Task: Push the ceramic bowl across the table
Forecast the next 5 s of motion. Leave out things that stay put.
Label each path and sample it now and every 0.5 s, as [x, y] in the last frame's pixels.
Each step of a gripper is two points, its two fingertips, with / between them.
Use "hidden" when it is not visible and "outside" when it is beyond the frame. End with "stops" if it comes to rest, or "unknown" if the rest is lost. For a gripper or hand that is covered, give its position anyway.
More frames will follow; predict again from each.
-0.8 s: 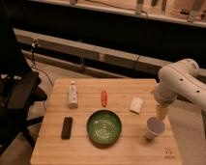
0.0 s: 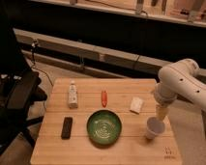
robot's right gripper: [159, 119]/[154, 96] [159, 119]/[154, 96] [159, 119]/[154, 96] [157, 118]/[151, 96] [156, 118]/[150, 96] [154, 118]/[148, 95] [152, 117]/[146, 95] [151, 117]/[144, 95] [149, 117]/[142, 95] [148, 117]/[141, 95] [146, 117]/[139, 95]

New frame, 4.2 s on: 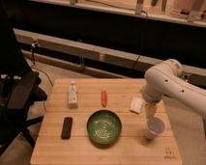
robot's right gripper: [148, 117]/[142, 94] [147, 117]/[140, 95] [145, 117]/[138, 95] [144, 116]/[136, 95] [143, 116]/[135, 94] [141, 116]/[133, 95] [140, 116]/[132, 95] [138, 115]/[129, 95] [136, 116]/[127, 95] [135, 116]/[126, 96] [133, 116]/[123, 97]

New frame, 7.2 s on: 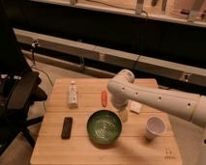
green ceramic bowl: [104, 127] [104, 127] [104, 127] [104, 127] [104, 127] [104, 127] [104, 128] [103, 128] [101, 128] [98, 129] [97, 130]
robot's right gripper: [124, 121]/[113, 103] [124, 122]/[113, 104] [123, 121]/[113, 105] [124, 118]/[121, 112] [127, 119]/[126, 118] [125, 120]/[124, 118] [122, 120]/[122, 119] [122, 120]/[121, 119] [118, 120]/[117, 119] [117, 120]/[116, 119] [115, 121]/[114, 120]

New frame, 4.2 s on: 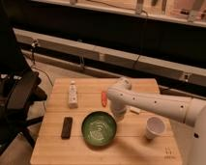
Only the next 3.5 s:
green ceramic bowl: [99, 129] [98, 129] [96, 130] [95, 131] [93, 132] [92, 132] [91, 133] [90, 133]
robot's right gripper: [118, 120]/[117, 119] [116, 121]/[115, 120] [114, 121]/[113, 120] [113, 121]/[112, 120] [111, 121]/[110, 120] [110, 121]/[109, 120] [109, 121]/[108, 120] [108, 121]/[107, 120]

